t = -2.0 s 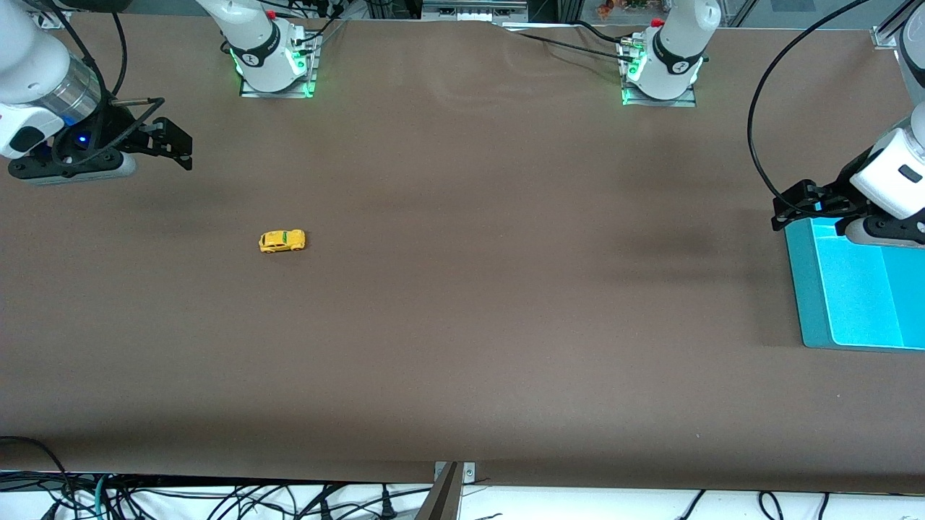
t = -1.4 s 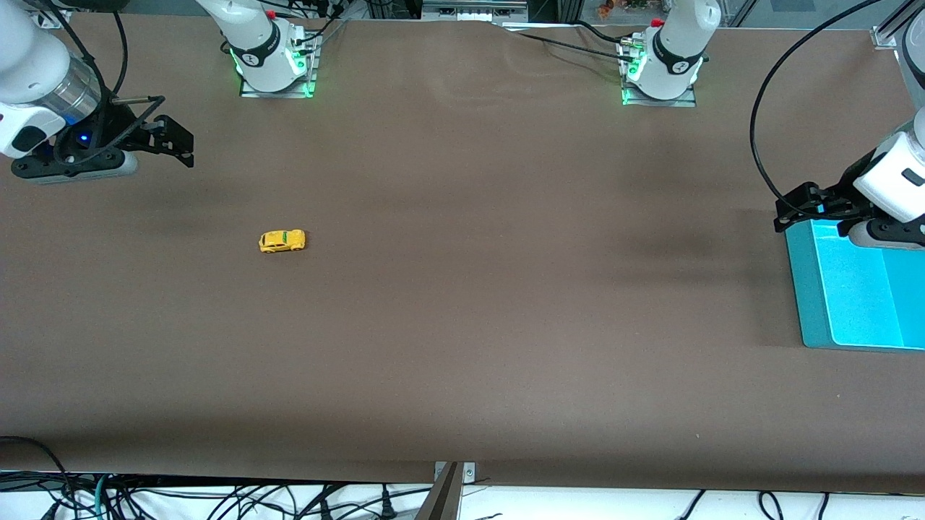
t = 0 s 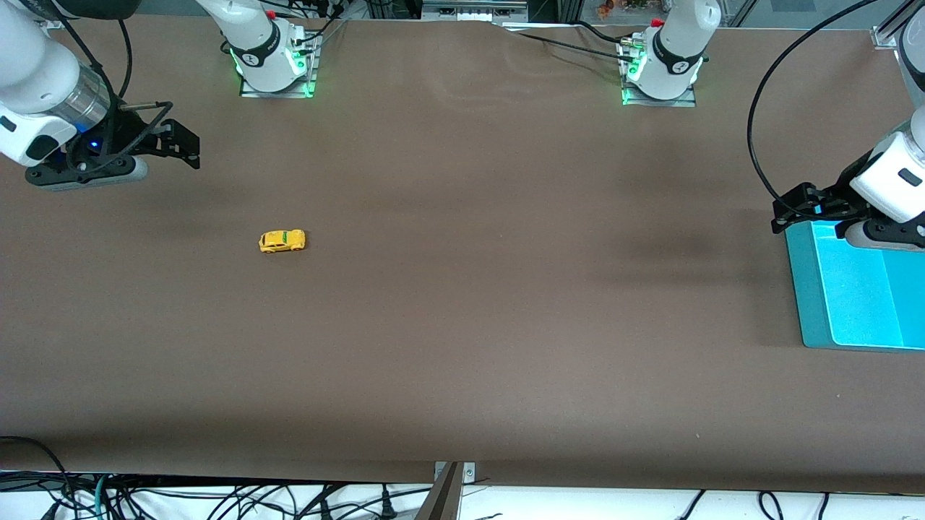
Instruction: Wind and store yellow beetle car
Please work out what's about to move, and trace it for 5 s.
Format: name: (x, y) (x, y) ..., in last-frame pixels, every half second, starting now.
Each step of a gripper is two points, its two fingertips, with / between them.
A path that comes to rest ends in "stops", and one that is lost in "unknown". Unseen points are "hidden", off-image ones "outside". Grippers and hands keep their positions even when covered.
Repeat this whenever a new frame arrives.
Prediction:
robot's right gripper: (140, 172)/(195, 164) (142, 172)/(197, 165) (143, 176)/(198, 168) (145, 175)/(199, 168) (150, 175)/(204, 166) (202, 202)/(239, 170) (257, 248)/(266, 209) (278, 263)/(282, 226) (281, 261)/(284, 227) (278, 257)/(281, 226) (280, 251)/(281, 234)

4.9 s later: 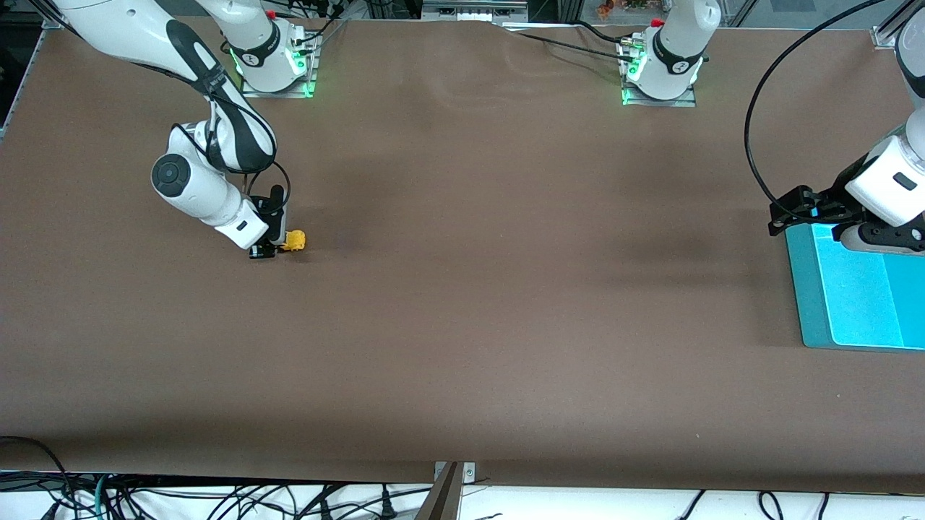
yellow beetle toy car: (282, 241) (277, 241) (246, 245) (220, 247) (228, 247) (302, 240) (387, 233) (471, 227) (542, 221) stops
robot's left gripper: (773, 229)/(831, 234) (773, 229)/(831, 234) (773, 229)/(831, 234) (771, 229)/(830, 234) (771, 229)/(829, 234) (770, 229)/(829, 234) (770, 229)/(829, 234) (770, 231)/(828, 236) (757, 235)/(813, 241) (645, 223)/(695, 242) (590, 220)/(618, 259)
robot's right gripper: (280, 251)/(281, 234) (276, 251)/(277, 235) (244, 255)/(245, 238) (217, 256)/(219, 239) (211, 264)/(215, 237) (183, 280)/(192, 240) (136, 265)/(162, 224) (104, 222)/(152, 187) (103, 187)/(161, 173) (122, 172)/(176, 165) (124, 169)/(177, 165)

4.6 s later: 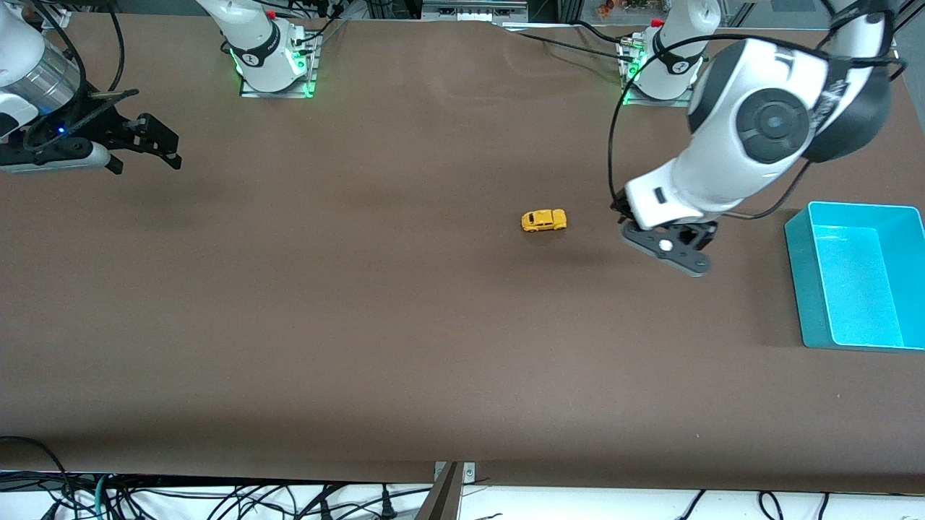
yellow beetle toy car: (543, 221) (543, 221) (543, 221) (543, 221) (543, 221) (543, 221) (546, 223) (552, 227) (575, 237) (667, 252) (776, 252)
robot's left gripper: (625, 218)/(672, 242) (580, 227)/(602, 266) (549, 214)/(561, 251) (534, 196)/(539, 231) (537, 194)/(542, 227) (540, 195)/(548, 227) (540, 204)/(546, 223) (541, 210)/(545, 224) (573, 224)/(578, 239) (666, 244)/(670, 261) (792, 246)/(796, 265)

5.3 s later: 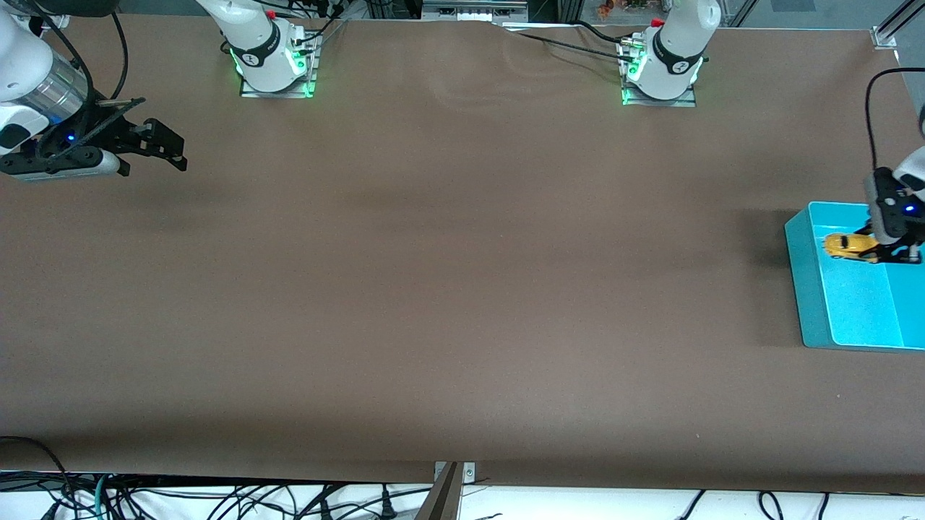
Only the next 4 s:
yellow beetle toy car: (850, 247) (864, 256) (850, 276) (845, 282) (844, 283) (844, 283) hidden (844, 283) (844, 283)
robot's left gripper: (858, 238)/(862, 257) (878, 245)/(880, 263) (857, 272)/(859, 289) (847, 273)/(849, 290) (851, 266)/(859, 303) (835, 267)/(853, 308) (774, 269)/(809, 308) (737, 244)/(786, 264) (760, 224)/(816, 234)

